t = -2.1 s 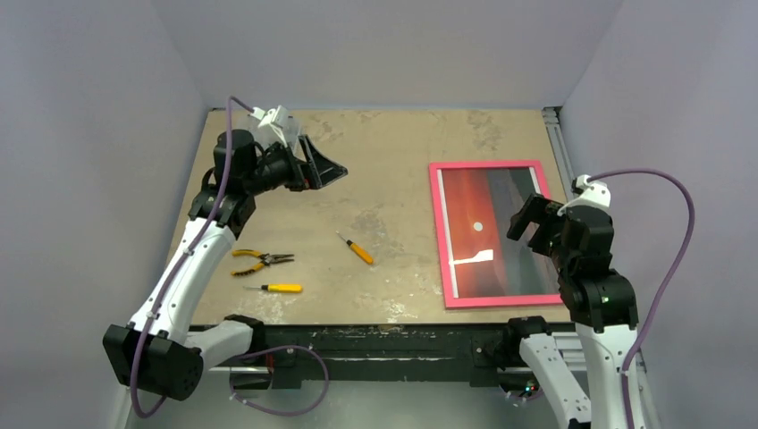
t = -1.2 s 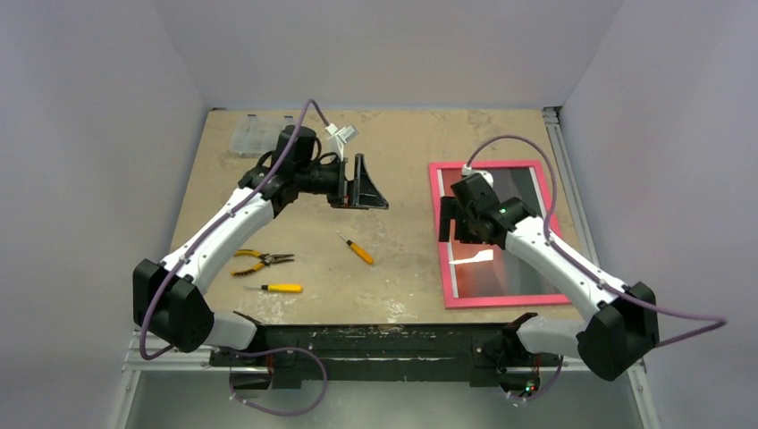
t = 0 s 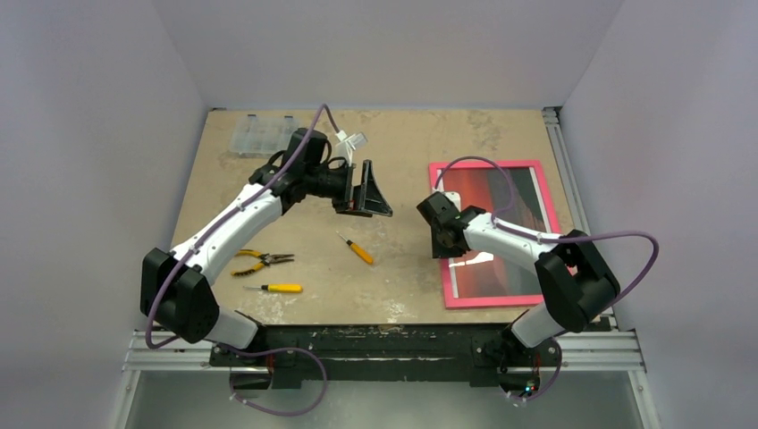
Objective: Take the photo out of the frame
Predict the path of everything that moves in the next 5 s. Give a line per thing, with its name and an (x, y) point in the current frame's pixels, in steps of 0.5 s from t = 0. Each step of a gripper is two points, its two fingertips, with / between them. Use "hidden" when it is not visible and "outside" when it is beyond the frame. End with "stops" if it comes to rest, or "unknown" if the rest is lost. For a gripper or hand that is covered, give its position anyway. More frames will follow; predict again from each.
pink picture frame: (495, 231) (482, 231) (467, 228) (454, 230) (445, 232) (444, 231) (444, 230) (443, 230) stops
robot's left gripper: (374, 214)/(392, 212) (379, 223)/(397, 214) (383, 230)/(399, 220) (386, 233)/(401, 222) (390, 229)/(398, 223) (391, 227)/(395, 224) (389, 226)/(393, 223) (389, 226)/(393, 223) (389, 225)/(392, 222) (389, 224)/(392, 220) (367, 201)/(379, 189)
robot's right gripper: (440, 255)/(444, 255) (427, 253)/(431, 253) (413, 250)/(417, 250) (398, 255)/(402, 255) (388, 255)/(391, 255) (367, 254)/(398, 246) (375, 286)/(407, 268) (376, 275)/(397, 267) (388, 260)/(402, 254) (393, 254)/(399, 252) (393, 251)/(399, 249)

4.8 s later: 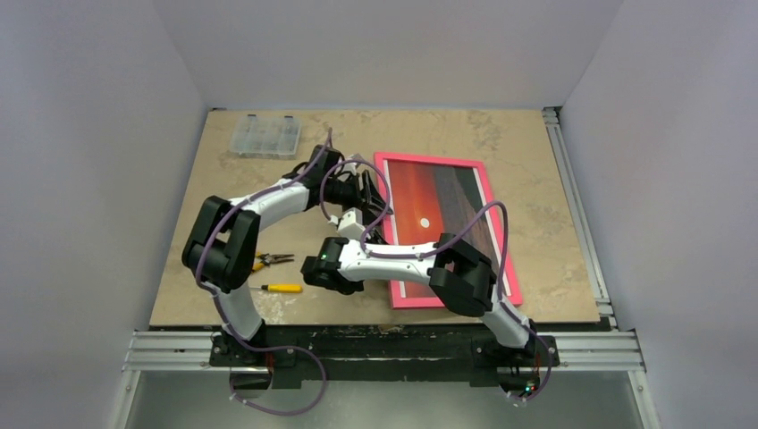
pink picture frame: (442, 228) (440, 220) (441, 184) (460, 161) (482, 166) (491, 170) (496, 173) (501, 176) (501, 178) (499, 183) (497, 186)
robot's left gripper: (382, 221)/(392, 212) (339, 169)/(351, 158) (329, 156)/(344, 149) (331, 168)/(345, 161) (337, 170)/(349, 162) (339, 171)/(351, 163) (346, 175)/(357, 167) (353, 179)/(364, 171) (356, 179)/(367, 172) stops
robot's right gripper: (393, 253)/(399, 250) (394, 238)/(400, 236) (412, 175)/(421, 175) (462, 137)/(469, 140) (512, 152)/(516, 157) (510, 208)/(513, 212) (520, 210)/(523, 215) (530, 207)/(533, 212) (530, 208)/(534, 214) (498, 219)/(521, 235) (367, 264)/(391, 250)

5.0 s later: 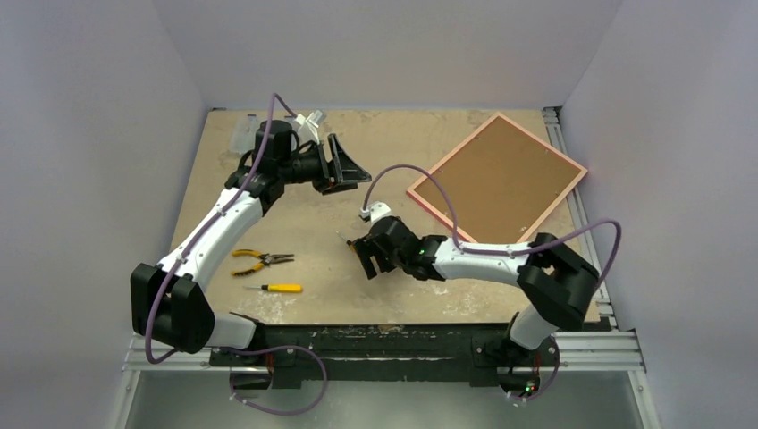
orange-handled screwdriver: (358, 250) hidden (379, 242) (396, 220) (383, 223) (380, 218) (380, 223) (381, 220) (381, 219) hidden hidden
robot's left gripper: (359, 184)/(370, 177) (352, 180)/(363, 172) (350, 190)/(357, 175) (383, 213)/(391, 197) (386, 209)/(391, 198) (392, 203)/(392, 203) (394, 214)/(394, 214) stops
robot's right gripper: (365, 263)/(389, 249) (357, 260)/(368, 253) (382, 256)/(383, 256) (400, 234)/(401, 234) (386, 239)/(387, 238) (383, 229)/(387, 228) (379, 235)/(403, 230) (377, 222)/(391, 221) (377, 219)/(387, 218) stops

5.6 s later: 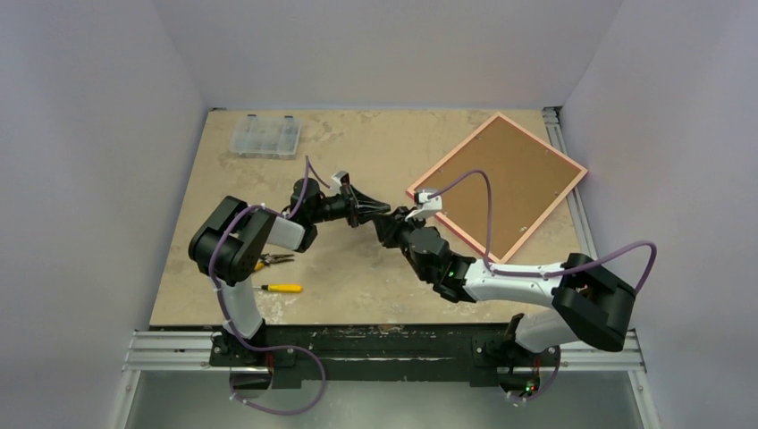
pink picture frame: (497, 186) (497, 186) (497, 186) (497, 186) (487, 194) (473, 205) (467, 210) stops
robot's left gripper: (390, 208)/(390, 208) (386, 218)/(386, 200) (383, 218)/(385, 203) (384, 219)/(386, 204) (384, 219)/(386, 204) (382, 225)/(389, 212) (399, 266)/(409, 258) (410, 281)/(419, 276) (412, 283)/(422, 278) stops
robot's right gripper: (375, 215)/(377, 215) (427, 211)/(429, 212) (481, 226)/(484, 227) (477, 235)/(480, 236) (463, 239)/(466, 239) (429, 256)/(431, 255) (463, 250)/(466, 250) (472, 259)/(474, 259) stops

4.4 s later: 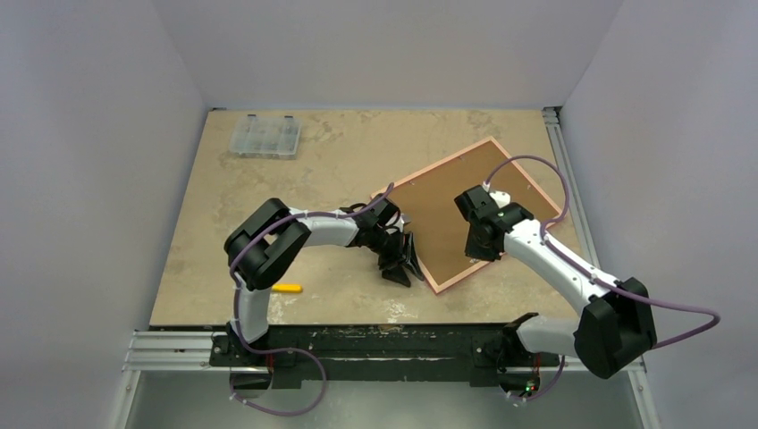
pink picture frame: (467, 210) (467, 210) (467, 210) (467, 210) (467, 210) (467, 210) (467, 210) (467, 210) (466, 212) (463, 240) (455, 264)
robot's left gripper: (412, 285)/(423, 279) (413, 286)/(423, 281) (413, 286)/(423, 281) (413, 286)/(423, 281) (412, 284)/(424, 278) (399, 256)/(417, 250) (385, 227)/(402, 224) (375, 217)/(392, 215) (378, 217)/(392, 215) (381, 220)/(382, 220) (377, 227)/(378, 227)
robot's right gripper: (475, 256)/(478, 257) (474, 258)/(477, 259) (477, 258)/(479, 259) (475, 253)/(478, 254) (469, 247)/(471, 248) (457, 255)/(460, 256) (441, 245)/(443, 246) (434, 237)/(436, 237) (434, 244)/(436, 244) (418, 248)/(421, 247) (394, 242)/(396, 241)

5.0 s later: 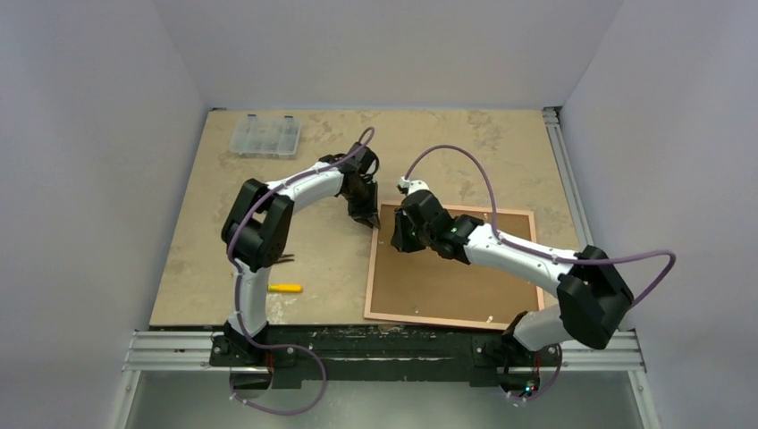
orange-handled screwdriver: hidden hidden hidden hidden hidden hidden (427, 257) (431, 266) (434, 275) (431, 252) hidden
robot's left gripper: (377, 227)/(378, 227) (377, 227)/(379, 227) (377, 227)/(379, 227) (377, 227)/(379, 227) (377, 227)/(379, 227) (375, 229)/(382, 227) (381, 200)/(399, 202) (407, 234)/(412, 266) (408, 262)/(408, 263) (413, 256)/(413, 256) (414, 241)/(414, 241)
robot's right gripper: (395, 241)/(397, 241) (386, 233)/(388, 233) (384, 236)/(387, 236) (382, 240)/(385, 240) (385, 249)/(387, 248) (396, 253)/(398, 252) (428, 250)/(430, 250) (422, 260)/(423, 260) (412, 267)/(413, 267) (425, 233)/(438, 234) (422, 223)/(431, 227)

